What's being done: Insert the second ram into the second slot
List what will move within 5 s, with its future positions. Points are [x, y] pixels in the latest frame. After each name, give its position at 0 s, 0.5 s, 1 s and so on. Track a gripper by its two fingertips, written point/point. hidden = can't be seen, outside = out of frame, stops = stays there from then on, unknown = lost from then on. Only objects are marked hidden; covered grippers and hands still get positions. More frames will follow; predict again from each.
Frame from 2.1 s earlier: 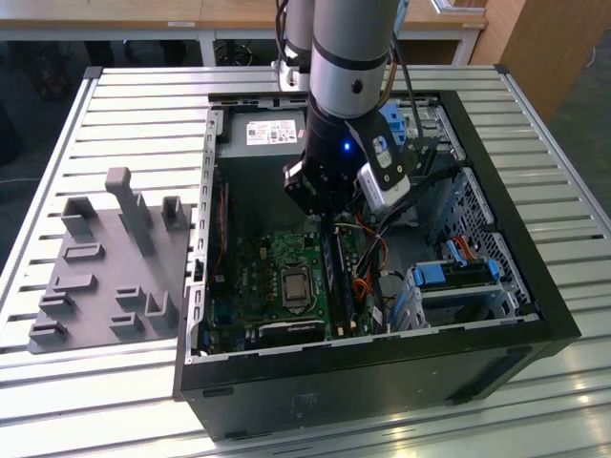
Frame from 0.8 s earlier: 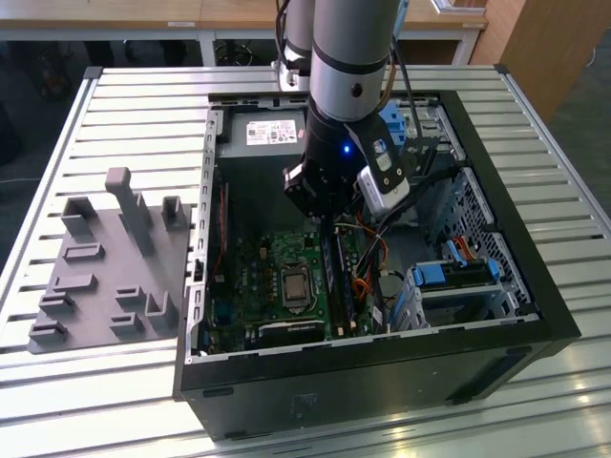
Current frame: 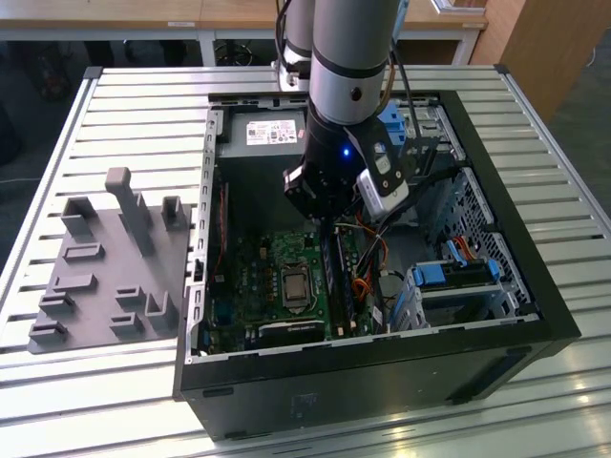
RAM stick: [328, 251] [329, 253] [329, 255] [329, 256] [329, 258] [330, 261] [330, 265] [330, 268] [330, 271] stops
robot gripper: [325, 239]/[331, 239] [325, 241]/[332, 241] [325, 243]/[332, 243] [325, 245]/[332, 245] [325, 247]/[332, 247] [326, 250]/[333, 250] [326, 253]/[333, 253] [327, 256]/[333, 256] [327, 260]/[333, 260] stops

